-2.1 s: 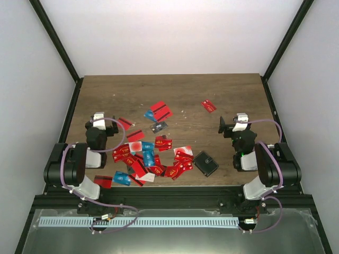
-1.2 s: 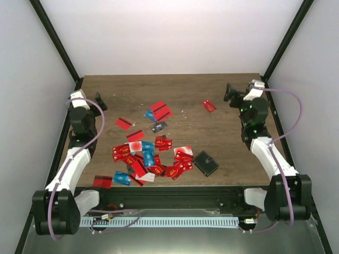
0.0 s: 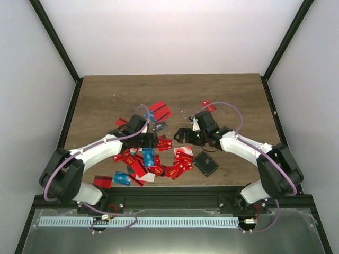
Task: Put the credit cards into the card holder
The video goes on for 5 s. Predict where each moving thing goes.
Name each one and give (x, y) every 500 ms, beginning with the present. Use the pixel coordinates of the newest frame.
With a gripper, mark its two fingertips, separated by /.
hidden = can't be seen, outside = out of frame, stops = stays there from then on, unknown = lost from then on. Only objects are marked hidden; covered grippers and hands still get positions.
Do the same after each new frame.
red VIP card: (177, 171) (177, 171) (177, 171) (177, 171) (177, 171) (179, 174) (180, 180) (180, 184) stops
red VIP card: (169, 171) (169, 171) (169, 171) (169, 171) (169, 171) (169, 174) (170, 178) (170, 180) (169, 178) (169, 178) hidden
red VIP card: (183, 166) (183, 166) (183, 166) (183, 166) (183, 166) (184, 168) (186, 174) (188, 179) stops
robot's left gripper: (147, 141)/(159, 141) (161, 153)/(170, 156) (172, 166)/(179, 169) (177, 171)/(184, 175) (176, 163)/(184, 168) (175, 165)/(183, 170) (179, 176)/(188, 181) (173, 172)/(184, 176) (157, 188)/(168, 190) (161, 190)/(171, 190) (174, 179)/(183, 180)
robot's right gripper: (174, 137)/(189, 139) (176, 154)/(192, 157) (187, 166)/(201, 171) (189, 172)/(203, 177) (189, 173)/(203, 178) (189, 173)/(203, 178) (190, 181)/(204, 187) (190, 180)/(200, 185) (188, 178)/(194, 180) (187, 173)/(193, 173) (199, 152)/(215, 157)

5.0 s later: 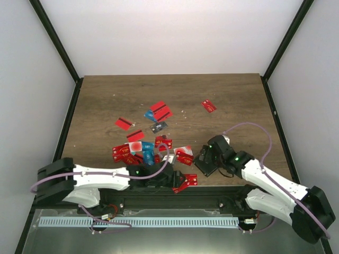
black card holder: (206, 164) (206, 163) (208, 162) (208, 160) (200, 158) (197, 157) (194, 156) (190, 153) (189, 149) (189, 146) (190, 144)
robot's left gripper: (176, 178)/(186, 179) (194, 171)/(203, 171) (202, 166)/(205, 166) (202, 164)/(203, 164) (193, 160)/(193, 160) (192, 159)/(193, 159) (190, 159)/(190, 159) (189, 155)/(189, 155) (185, 149)/(185, 149) stops
robot's right gripper: (201, 151)/(217, 157) (206, 154)/(218, 160) (207, 156)/(216, 161) (202, 152)/(217, 158) (199, 152)/(212, 155) (194, 156)/(206, 158) (194, 154)/(206, 156) (197, 154)/(210, 156) (193, 146)/(204, 147) (195, 147)/(201, 148) (197, 148)/(198, 148)

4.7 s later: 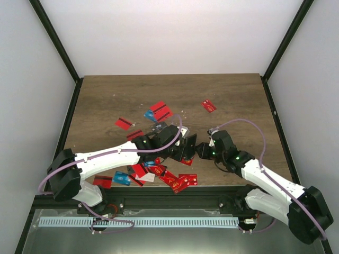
black card holder: (190, 147) (190, 141) (192, 142) (194, 141) (195, 140) (196, 139) (197, 141) stops
robot's left gripper: (186, 150)/(186, 150) (184, 143)/(185, 143) (180, 127)/(187, 129) (186, 134)/(196, 139) (190, 136)/(200, 142) (190, 135)/(198, 140) (186, 132)/(191, 133) (187, 132)/(195, 135) (187, 131)/(194, 135) (185, 133)/(191, 135) (185, 136)/(188, 137)
robot's right gripper: (196, 147)/(200, 148) (200, 146)/(201, 146) (202, 146)/(203, 146) (203, 139)/(203, 139) (204, 140)/(205, 140) (205, 140)/(205, 140) (208, 146)/(209, 146) (210, 152)/(212, 153) (207, 149)/(213, 152) (204, 139)/(212, 143) (202, 139)/(211, 143)

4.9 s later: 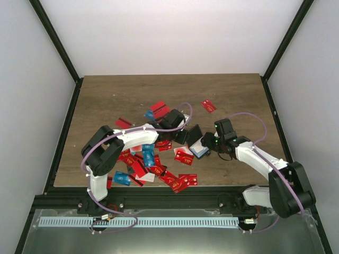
robot's left gripper: (185, 136)/(188, 137) (185, 136)/(187, 137) (184, 136)/(186, 137) (185, 136)/(187, 137) (185, 139)/(187, 139) (178, 146)/(181, 147) (171, 148)/(177, 149) (169, 171)/(175, 173) (161, 186)/(169, 189) (166, 190)/(173, 191) (172, 191)/(179, 192)
robot's right gripper: (202, 140)/(211, 143) (202, 139)/(212, 143) (202, 140)/(211, 144) (199, 138)/(209, 142) (192, 132)/(201, 135) (184, 128)/(192, 132) (185, 129)/(193, 132) (181, 134)/(190, 136) (180, 165)/(190, 165) (181, 178)/(191, 177) (180, 177)/(190, 177)

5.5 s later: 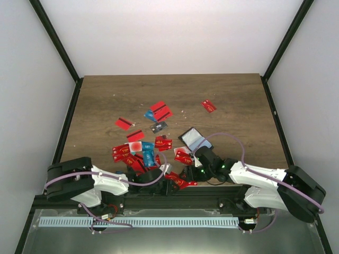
red VIP card: (180, 183) (179, 180) (177, 174) (173, 144) (173, 135) (177, 134) (183, 128) (184, 137) (183, 152) (183, 147) (188, 134)
robot's left gripper: (175, 188)/(179, 188) (179, 184)/(181, 184) (179, 178)/(179, 178) (172, 150)/(172, 150) (172, 142)/(172, 142) (174, 142)/(175, 142) (173, 141)/(177, 142) (160, 134)/(169, 142) (175, 151)/(179, 157) (182, 154)/(182, 154) (186, 133)/(186, 133)
robot's right gripper: (180, 177)/(189, 177) (179, 177)/(189, 177) (181, 171)/(193, 172) (186, 150)/(191, 151) (182, 144)/(184, 144) (179, 137)/(179, 137) (182, 134)/(182, 134) (184, 140)/(184, 140) (187, 155)/(187, 155) (186, 154)/(185, 148) (196, 143)/(206, 146)

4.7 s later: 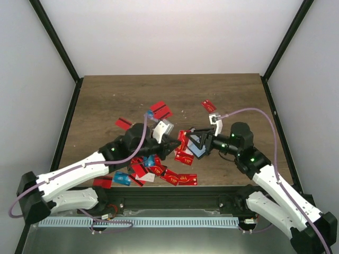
red VIP card: (183, 140) (192, 128) (193, 134) (191, 138) (187, 137) (186, 134) (187, 133) (187, 135) (188, 137) stops
robot's left gripper: (181, 143)/(181, 143) (190, 129)/(190, 129) (192, 135)/(192, 135) (188, 140)/(188, 140) (188, 138)/(188, 138) (185, 134)/(185, 134) (186, 134)/(186, 134) (186, 136)/(186, 136) (187, 138)/(187, 138) (189, 139)/(189, 139) (186, 141)/(186, 141)
robot's right gripper: (187, 134)/(194, 131) (197, 144)/(205, 148) (199, 149)/(207, 153) (201, 143)/(210, 147) (201, 142)/(208, 145) stops

